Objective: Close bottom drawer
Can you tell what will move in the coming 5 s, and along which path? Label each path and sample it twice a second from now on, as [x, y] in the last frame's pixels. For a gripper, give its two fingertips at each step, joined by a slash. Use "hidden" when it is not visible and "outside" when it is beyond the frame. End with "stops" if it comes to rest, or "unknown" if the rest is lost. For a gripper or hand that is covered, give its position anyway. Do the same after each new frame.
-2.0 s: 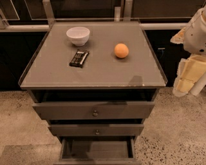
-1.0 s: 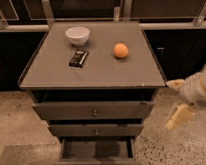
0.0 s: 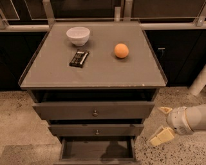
white robot gripper with yellow fingers: [158, 108]/[150, 144] [162, 122]/[150, 151] [163, 134]/[150, 156] [160, 139]/[147, 157] [158, 141]/[146, 157] [153, 144]/[146, 154] [149, 148]/[145, 154] [146, 153]/[145, 157] [143, 157]/[143, 160] [142, 161]/[142, 163] [139, 161]/[139, 164]

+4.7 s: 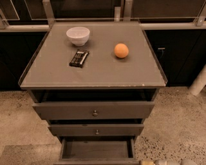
grey wooden drawer with metal knob: [98, 152] [98, 152] [98, 152] [98, 151] [98, 150] [98, 149] [98, 149] [98, 149] [98, 148] [98, 146] [98, 145]
white robot gripper with yellow fingers: [141, 162]/[141, 164] [139, 162]/[139, 164] [140, 162]/[140, 164] [140, 160]/[140, 163] [139, 157]/[139, 160] [140, 156]/[139, 158] [141, 158]/[140, 161] [138, 158]/[138, 161] [136, 155]/[135, 157] [135, 154]/[134, 156] [134, 151]/[133, 153]

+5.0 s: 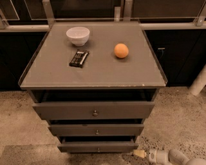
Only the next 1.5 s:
white robot gripper with yellow fingers: [134, 151]/[133, 153] [131, 147]/[131, 150] [128, 144]/[128, 146] [130, 145]/[129, 147]

